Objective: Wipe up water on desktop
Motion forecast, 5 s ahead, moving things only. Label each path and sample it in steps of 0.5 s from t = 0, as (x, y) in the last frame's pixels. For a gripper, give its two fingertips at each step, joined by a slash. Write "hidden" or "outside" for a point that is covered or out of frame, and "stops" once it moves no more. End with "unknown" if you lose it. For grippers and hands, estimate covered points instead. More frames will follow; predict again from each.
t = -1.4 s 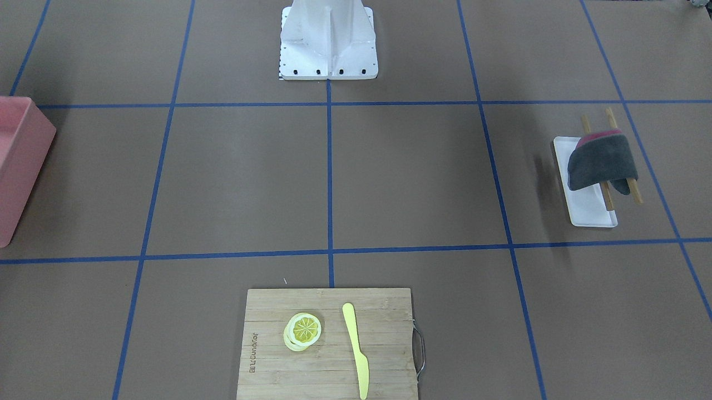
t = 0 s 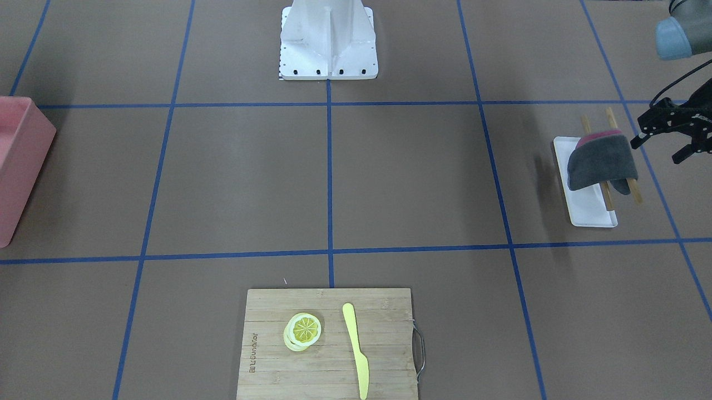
grey and pink cloth: (602, 162) (603, 162) (603, 162) (604, 162) (627, 173) (653, 185) (595, 199) (507, 195) (398, 179) (316, 166) (289, 158)
robot's left gripper: (674, 161)/(635, 147) (647, 164)/(615, 151) (631, 163)/(623, 159) (628, 161)/(625, 160) (651, 159)/(650, 158) (672, 172)/(671, 171) (620, 186)/(619, 185) (500, 199)/(500, 198) (386, 179)/(385, 179) (326, 156)/(326, 156) (300, 147)/(300, 147)
robot's right gripper: outside outside outside outside outside outside (17, 166)/outside (118, 174)/(63, 201) (200, 173)/(153, 200) (241, 163)/(201, 187) (273, 149)/(238, 171)

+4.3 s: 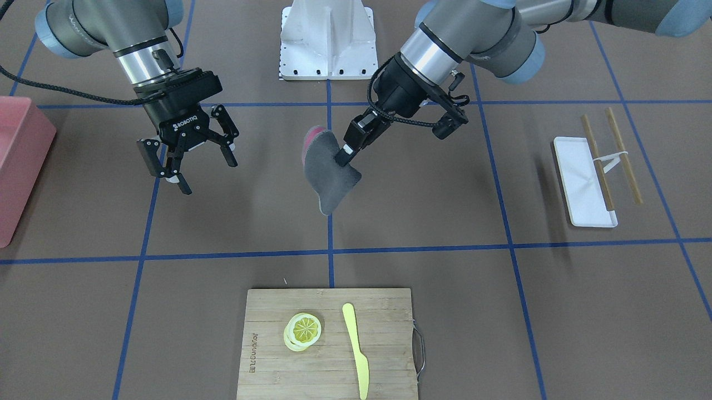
grey and pink cloth: (328, 169) (293, 160) (288, 154) (287, 148) (282, 149) (277, 150) (271, 151) (249, 160) (223, 170) (200, 180) (192, 175)
robot's left gripper: (342, 162)/(341, 162) (305, 149)/(304, 149) (297, 144)/(296, 144) (294, 138)/(293, 138) (295, 133)/(295, 133) (329, 144)/(321, 144) (394, 164)/(360, 161) (471, 159)/(425, 156) (617, 180)/(559, 171) outside outside
robot's right gripper: (229, 167)/(186, 192) (264, 154)/(226, 177) (284, 145)/(251, 165) (280, 152)/(263, 163) (267, 156)/(265, 157) (264, 154)/(262, 156) (249, 161)/(247, 162) (224, 173)/(222, 174) (198, 182)/(196, 183) (172, 184)/(170, 184) (187, 176)/(185, 176)

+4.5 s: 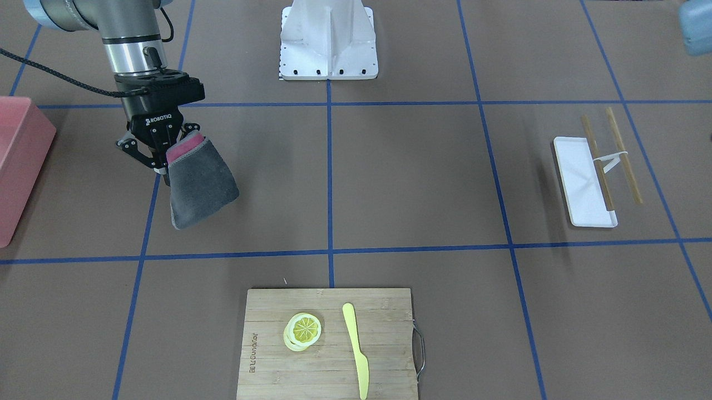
grey and pink cloth: (200, 180) (192, 176) (184, 171) (182, 169) (203, 173) (224, 178) (282, 180) (315, 183) (277, 182) (191, 176) (210, 174)
robot's right gripper: (174, 183)/(171, 184) (184, 177)/(182, 178) (200, 152)/(198, 152) (167, 143)/(165, 143) (177, 145)/(175, 145) (224, 152)/(222, 151) (286, 154)/(284, 154) (324, 161)/(322, 160) (269, 156)/(268, 156) (190, 150)/(188, 149) (152, 148)/(150, 148)

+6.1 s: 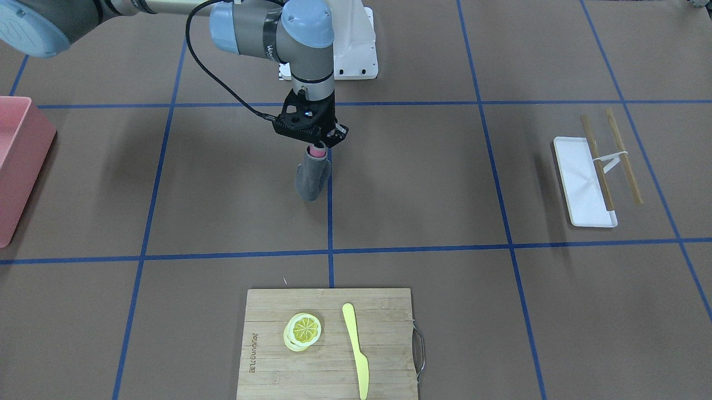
grey and pink cloth: (313, 173) (258, 175) (204, 177) (168, 178) (205, 177) (290, 178) (253, 173) (214, 168) (175, 164) (102, 152) (26, 140)
robot's right gripper: (318, 153)/(317, 152) (294, 156)/(293, 155) (224, 158)/(223, 157) (153, 149)/(151, 148) (206, 151)/(204, 150) (303, 159)/(302, 158) (284, 160)/(282, 159) (225, 145)/(223, 144) (172, 138)/(170, 137) (140, 132)/(138, 132) (23, 116)/(21, 116)

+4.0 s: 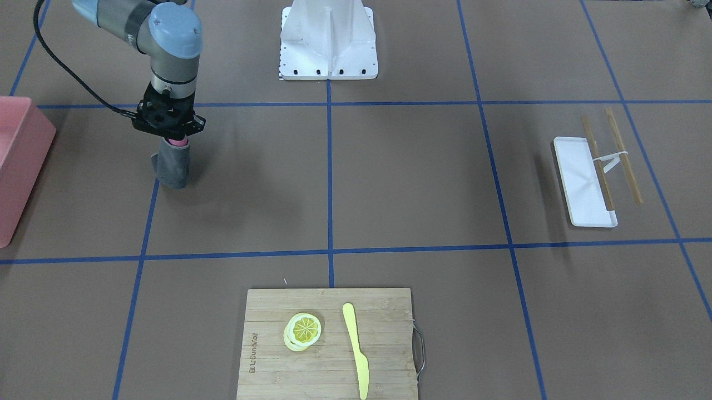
grey and pink cloth: (171, 163) (95, 151) (20, 139) (2, 141) (1, 146) (1, 150) hidden hidden hidden hidden hidden
robot's right gripper: (170, 137)/(168, 137) (134, 133)/(132, 132) (13, 112)/(10, 112) outside outside outside outside outside outside outside outside

